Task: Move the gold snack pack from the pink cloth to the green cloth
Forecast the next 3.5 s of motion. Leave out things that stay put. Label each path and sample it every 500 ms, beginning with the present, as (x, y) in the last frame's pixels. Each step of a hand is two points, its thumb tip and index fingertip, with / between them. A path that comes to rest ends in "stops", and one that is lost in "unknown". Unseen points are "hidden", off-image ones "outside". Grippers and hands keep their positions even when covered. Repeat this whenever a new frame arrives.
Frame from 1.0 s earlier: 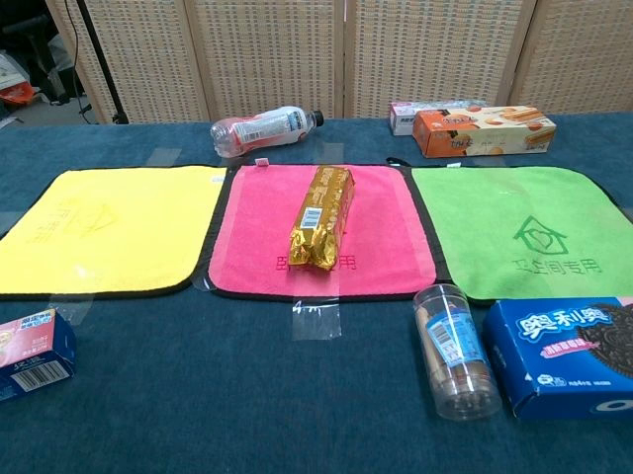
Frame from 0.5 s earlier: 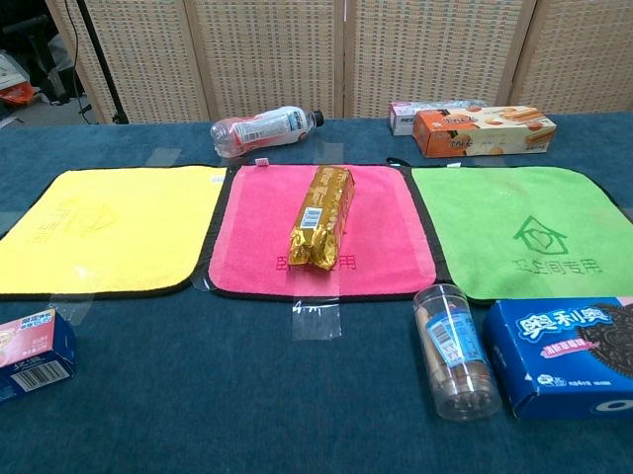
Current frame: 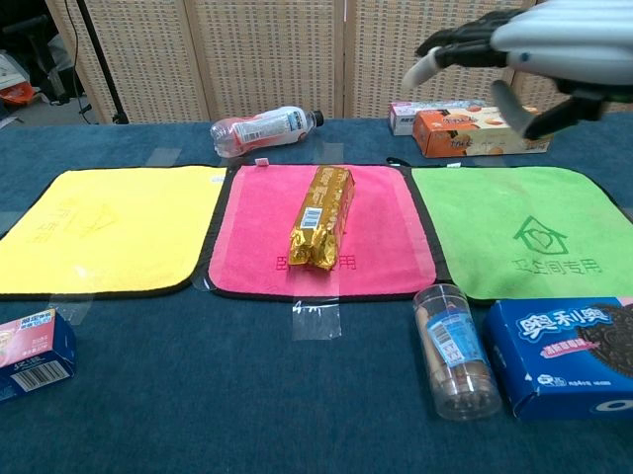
gold snack pack: (322, 216) (322, 216) (322, 216) (324, 216) (428, 210) (499, 210) (526, 210) (526, 210)
five-fingered robot hand: (497, 84)/(407, 84) (357, 142)/(310, 165) (273, 183)/(249, 216) (313, 194)/(298, 221) (413, 179)/(412, 220) (489, 186)/(482, 226) (550, 164)/(502, 150) (596, 138)/(493, 40)

